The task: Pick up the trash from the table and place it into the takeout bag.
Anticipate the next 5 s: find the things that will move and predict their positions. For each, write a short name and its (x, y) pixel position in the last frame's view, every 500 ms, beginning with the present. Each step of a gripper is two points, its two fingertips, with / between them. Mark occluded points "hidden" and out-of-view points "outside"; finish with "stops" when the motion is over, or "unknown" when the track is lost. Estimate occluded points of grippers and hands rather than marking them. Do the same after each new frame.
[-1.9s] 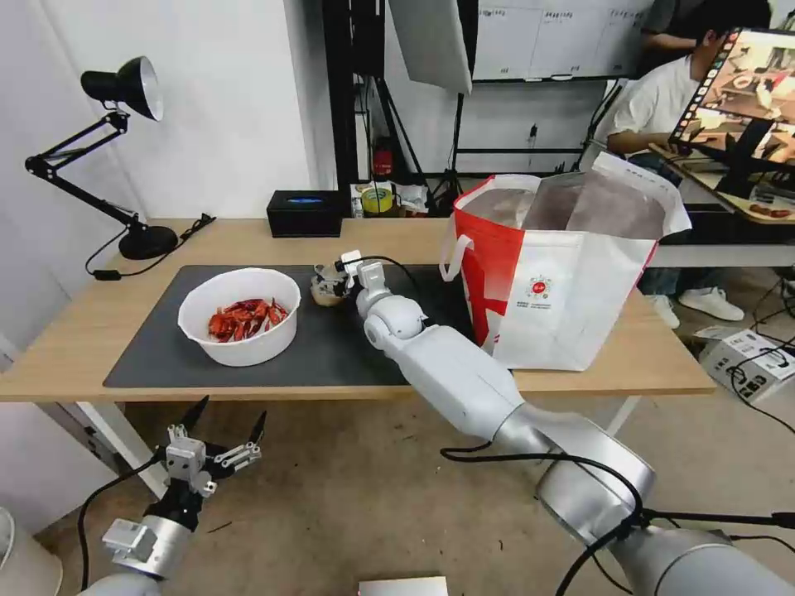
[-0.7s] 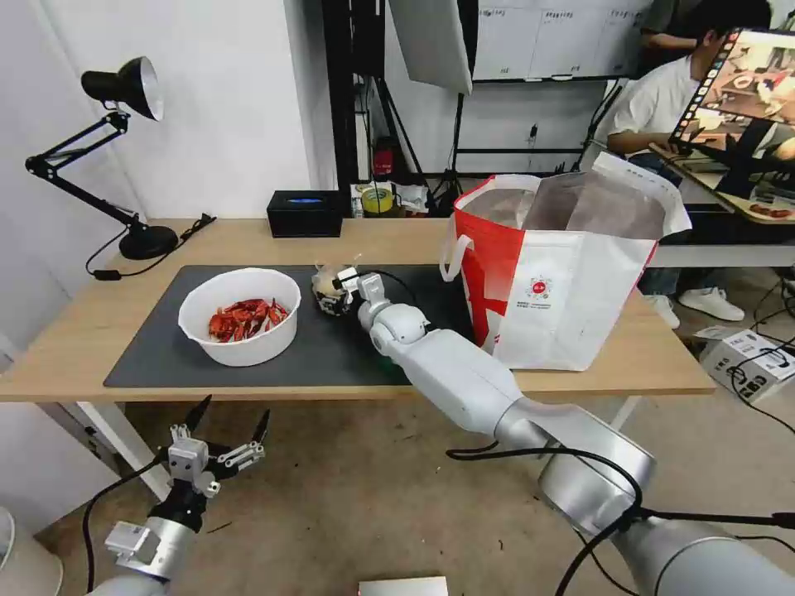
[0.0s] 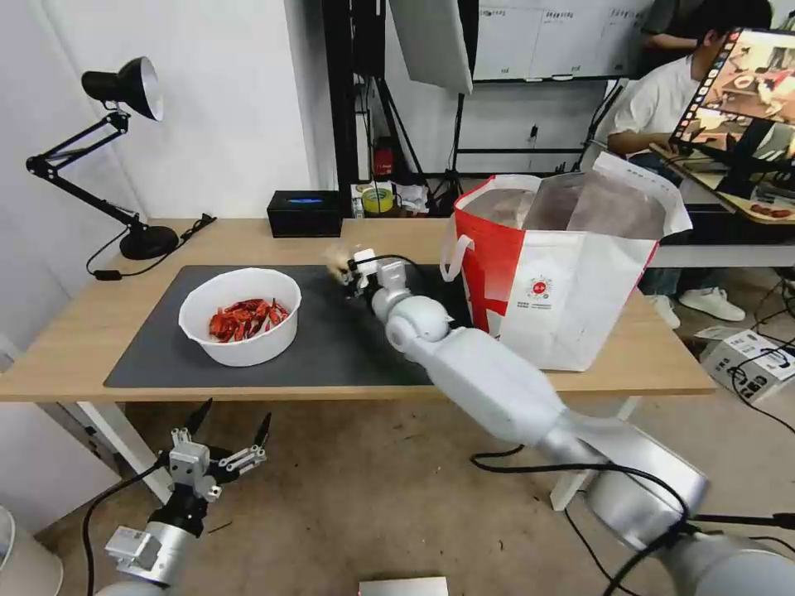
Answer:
crumpled plastic bag with food scraps: (343, 264) (392, 214) (490, 179) (550, 155) hidden hidden hidden hidden hidden hidden hidden
robot's left gripper: (212, 402)/(270, 415) (222, 400)/(279, 414) (231, 395)/(287, 410) stops
robot's right gripper: (345, 268)/(343, 268) (391, 225)/(389, 225) (500, 184)/(498, 184) (550, 174)/(547, 173) (557, 185)/(532, 183) (570, 194)/(518, 190) (572, 183)/(515, 184) (537, 235)/(478, 247) (549, 325)/(490, 335) (541, 393)/(484, 401) (534, 395)/(478, 404)

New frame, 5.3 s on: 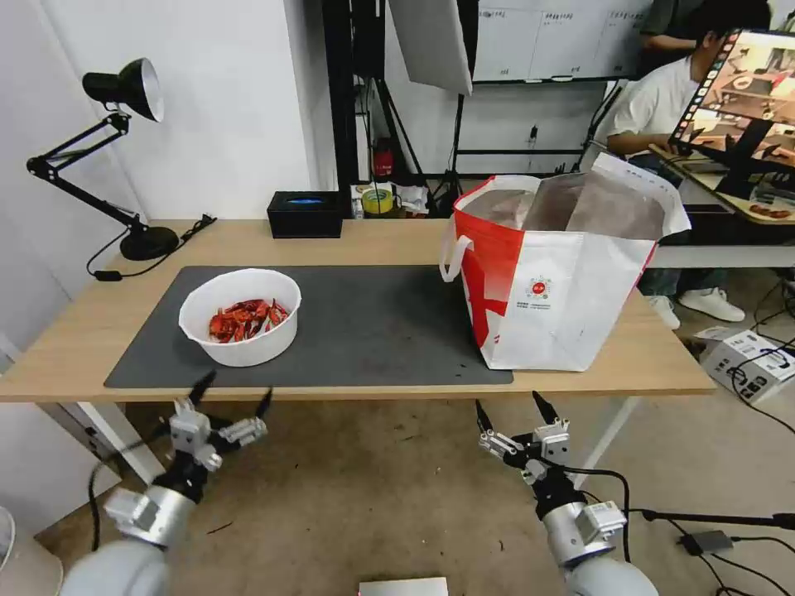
white bowl of crayfish shells: (240, 315) (240, 315) (240, 315) (240, 315) (240, 315) (240, 315) (240, 315) (238, 315) (246, 318) (277, 272) (355, 206)
robot's left gripper: (215, 374)/(272, 389) (167, 293)/(228, 306) (164, 290)/(219, 293) (140, 315)/(193, 305) (160, 325)/(208, 309) (169, 336)/(217, 320) (172, 340)/(216, 325) (188, 336)/(209, 329) (201, 334)/(201, 334) (223, 275)/(223, 275) (299, 213)/(299, 212)

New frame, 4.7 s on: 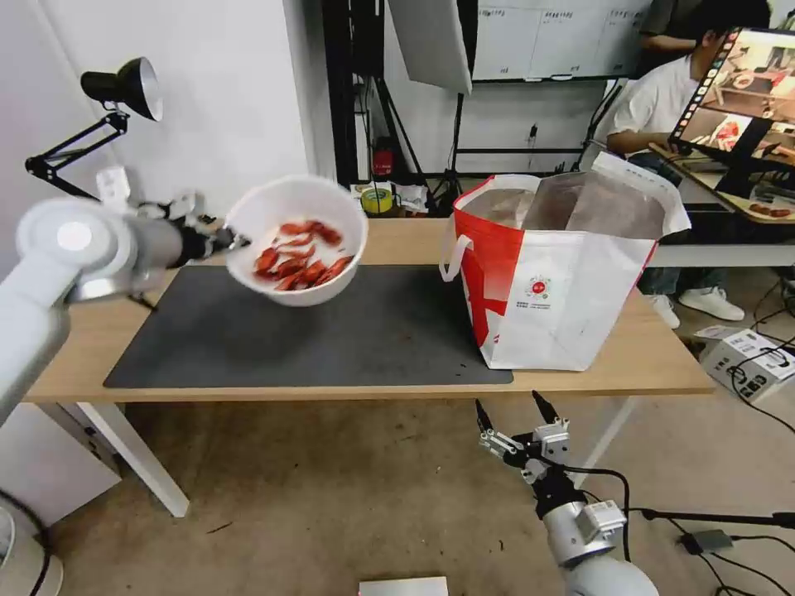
white bowl of crayfish shells: (296, 241) (394, 182) (472, 126) (513, 126) (522, 164) (522, 213) (522, 242) hidden hidden hidden hidden
robot's left gripper: (249, 241)/(249, 241) (344, 187)/(344, 187) (415, 131)/(415, 131) (456, 130)/(456, 130) (469, 144)/(469, 144) (487, 191)/(487, 191) (477, 210)/(501, 213) (459, 199)/(512, 204) (402, 194)/(454, 198) (280, 229)/(330, 235) (222, 260)/(272, 262)

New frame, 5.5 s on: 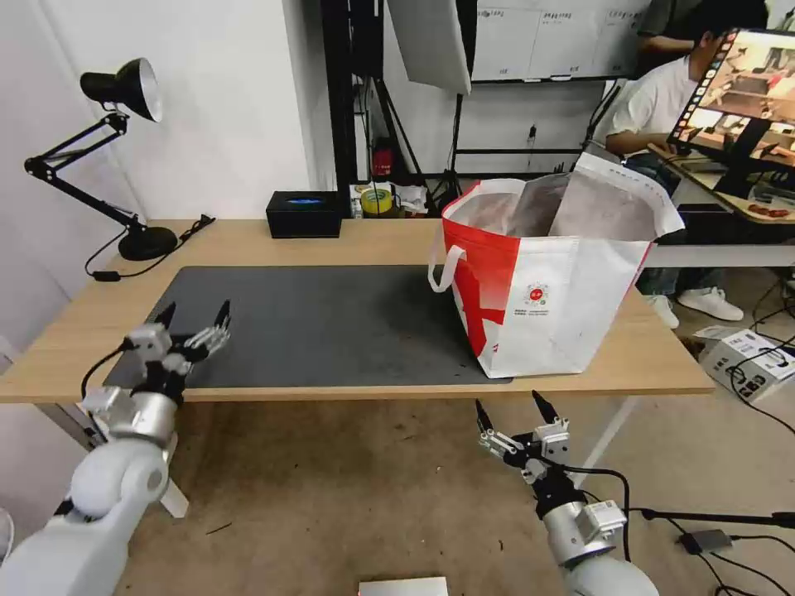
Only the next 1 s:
robot's left gripper: (175, 303)/(229, 300) (146, 359)/(202, 352) (136, 393)/(193, 384)

